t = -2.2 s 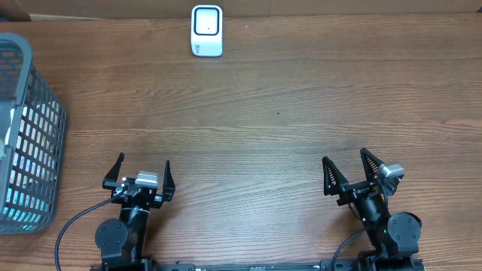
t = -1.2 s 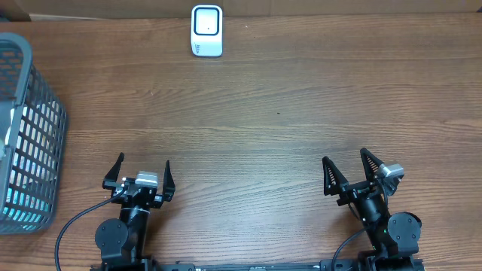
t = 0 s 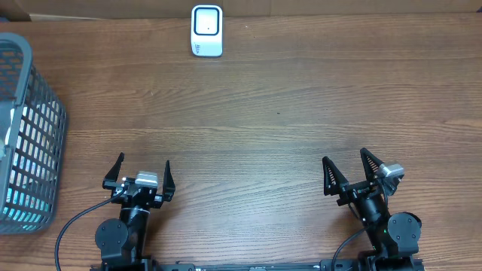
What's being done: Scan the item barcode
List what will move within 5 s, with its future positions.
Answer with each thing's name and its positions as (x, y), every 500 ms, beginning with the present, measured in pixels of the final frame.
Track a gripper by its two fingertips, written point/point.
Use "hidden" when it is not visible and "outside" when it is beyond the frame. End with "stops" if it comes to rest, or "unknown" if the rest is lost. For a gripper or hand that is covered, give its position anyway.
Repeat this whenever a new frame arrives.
robot's left gripper: (125, 154)/(166, 162) (125, 154)/(166, 162) (125, 154)/(166, 162) (123, 155)/(166, 160) (109, 137)/(156, 141) (93, 95)/(143, 100) (95, 65)/(143, 68) (14, 46)/(66, 31) outside outside outside

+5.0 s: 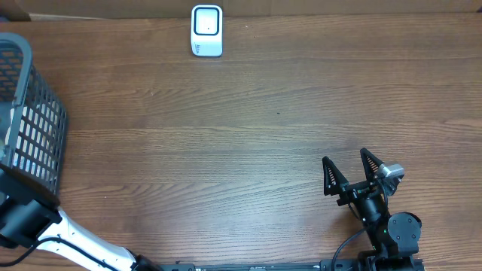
robot's left gripper: outside outside outside outside/(2, 128) outside/(3, 133) outside outside outside outside outside outside

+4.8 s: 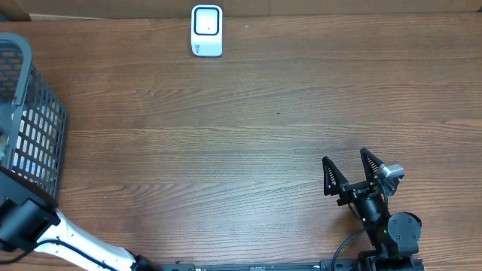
jar with green lid: hidden hidden (113, 77) (206, 107) (216, 113) stops
robot's left gripper: outside outside (125, 72)/(150, 70) (204, 97)/(222, 105) (204, 100)/(229, 111) (199, 92)/(231, 102) (28, 81)/(81, 62) outside outside outside outside

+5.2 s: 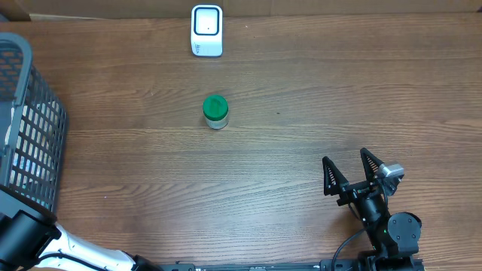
orange tissue pack: hidden hidden hidden hidden hidden hidden (185, 128) (192, 136) stops
robot's left gripper: outside outside outside outside outside (133, 87)/(139, 86) (181, 125)/(194, 121) (146, 91)/(180, 84) outside outside outside

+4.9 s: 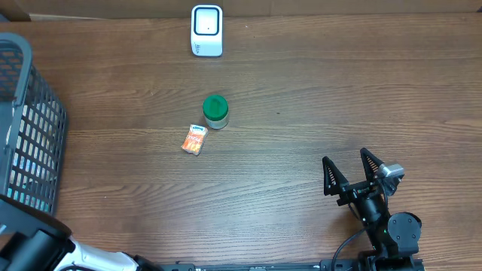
teal tissue pack: hidden hidden hidden hidden hidden (134, 87) (172, 127) stops
robot's left gripper: outside outside outside outside (9, 56)/(15, 52) (140, 95)/(146, 94) (163, 124)/(184, 123) (136, 82)/(163, 78) outside outside (9, 192)/(23, 157)

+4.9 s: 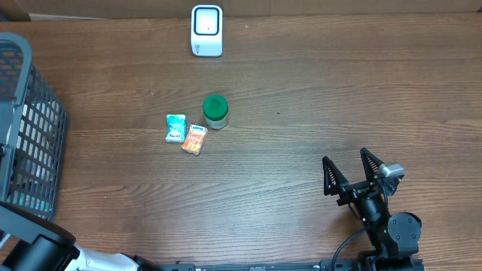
white pouch: (32, 140) (32, 140) (35, 135) (35, 135) (32, 147) (32, 147) (32, 148) (31, 148) (29, 148) (26, 149) hidden
robot's left gripper: (6, 192)/(21, 156) (14, 179)/(29, 146) (26, 173)/(39, 144) (35, 158)/(39, 149) outside outside outside/(4, 131) outside/(27, 152) (13, 163)/(31, 152) (25, 158)/(26, 158) outside

